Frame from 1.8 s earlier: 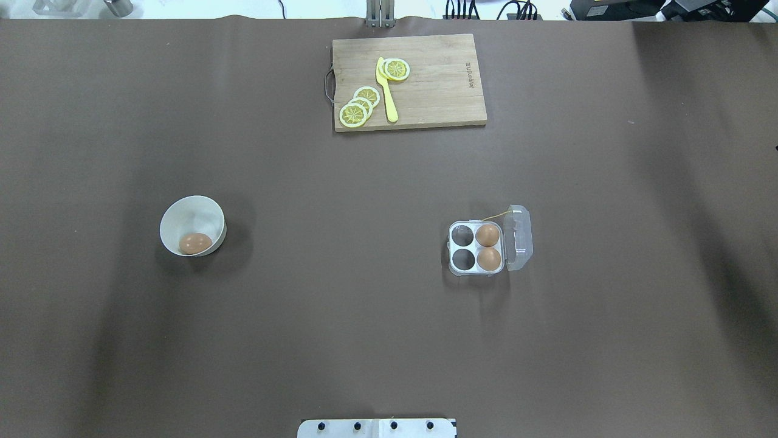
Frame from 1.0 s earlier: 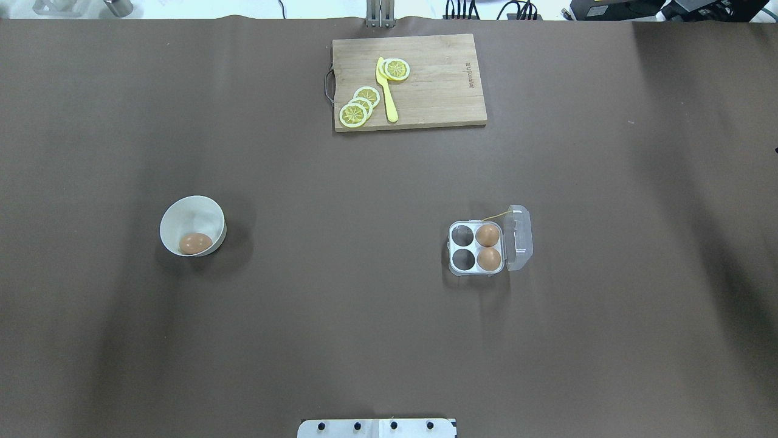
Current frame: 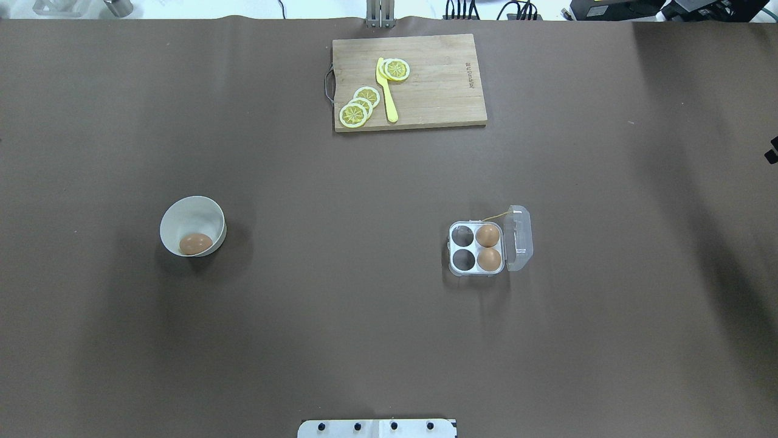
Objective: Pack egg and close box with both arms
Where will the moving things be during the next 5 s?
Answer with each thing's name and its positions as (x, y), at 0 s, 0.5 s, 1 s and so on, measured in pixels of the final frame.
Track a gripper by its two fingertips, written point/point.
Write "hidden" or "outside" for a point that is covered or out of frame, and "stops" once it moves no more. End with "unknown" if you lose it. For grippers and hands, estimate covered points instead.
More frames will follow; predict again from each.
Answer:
robot's left gripper: outside (85, 147)/(120, 164) (146, 186)/(174, 206) (166, 211)/(189, 231) (172, 225)/(195, 245) (178, 236)/(197, 256) (182, 237)/(199, 255) stops

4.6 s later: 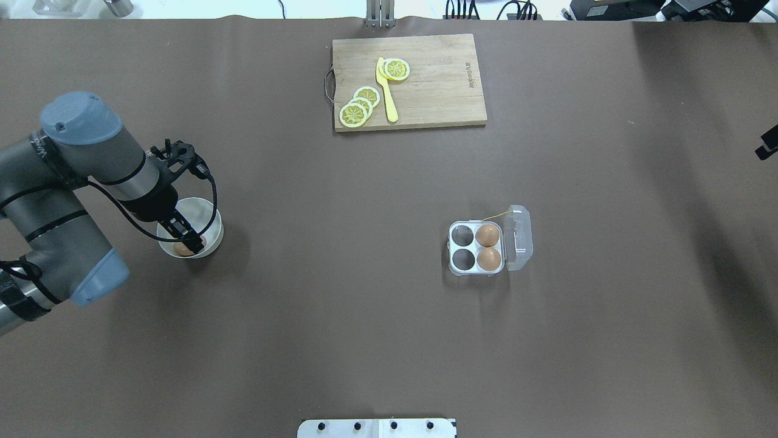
brown egg: (190, 246) (189, 246) (188, 246) (184, 235) (208, 199) (251, 161) (328, 153) (394, 176) (451, 216) (472, 238) (475, 251)
robot's left gripper: (185, 235)/(200, 250) (184, 235)/(199, 250) (184, 236)/(197, 250) (182, 228)/(195, 241) (193, 193)/(207, 205) (246, 157)/(263, 166) (319, 148)/(337, 153) (387, 174)/(406, 179) (442, 212)/(463, 218) (461, 236)/(482, 243) (467, 245)/(488, 252)
robot's right gripper: (763, 154)/outside (763, 154)/outside (763, 154)/outside (763, 154)/outside (759, 155)/outside (758, 158)/outside (758, 160)/outside (759, 162)/outside (762, 167)/outside stops

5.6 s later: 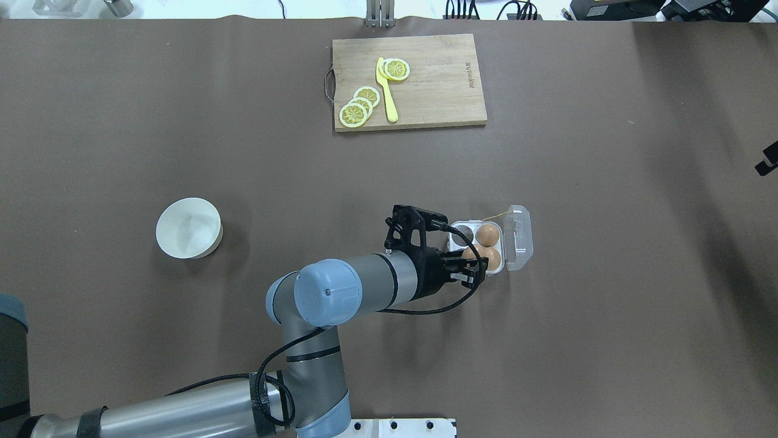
brown egg: (472, 262) (471, 257) (465, 232) (460, 218) (459, 222) (461, 232) stops
robot's left gripper: (465, 255)/(486, 263) (465, 254)/(486, 261) (457, 227)/(478, 233) (451, 214)/(472, 219) (450, 219)/(471, 224) (452, 222)/(474, 228) (443, 224)/(483, 235) (428, 218)/(468, 229) (361, 169)/(395, 176) (238, 96)/(269, 98) (112, 64)/(141, 69)
robot's right gripper: (763, 169)/outside (760, 165)/outside (760, 164)/outside (759, 162)/outside (759, 162)/outside (760, 162)/outside (760, 162)/outside (750, 148)/outside (710, 127)/(747, 114) (663, 134)/(691, 120) (576, 200)/(596, 185)

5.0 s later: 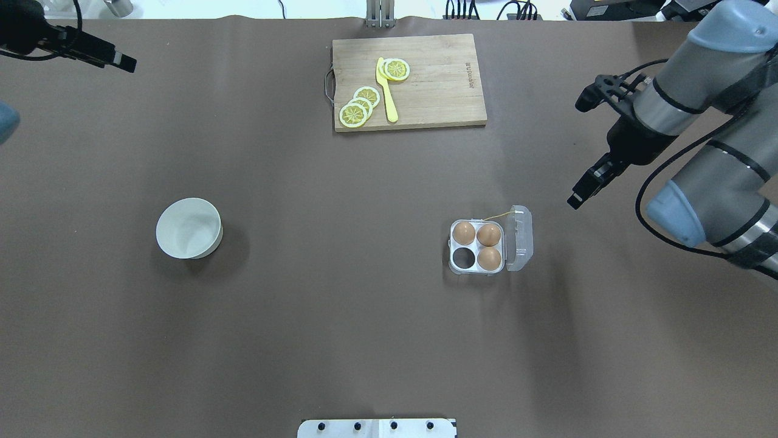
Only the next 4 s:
robot's left gripper: (106, 63)/(135, 68) (43, 61)/(73, 74) (23, 66)/(53, 81) (18, 71)/(48, 87) outside/(28, 81) outside outside outside outside
robot's right gripper: (573, 204)/(592, 189) (536, 231)/(549, 220) (512, 238)/(525, 225) (496, 247)/(511, 232) (530, 201)/(558, 179) (638, 140)/(676, 123) (714, 113)/(759, 100) (757, 106)/outside (777, 122)/outside

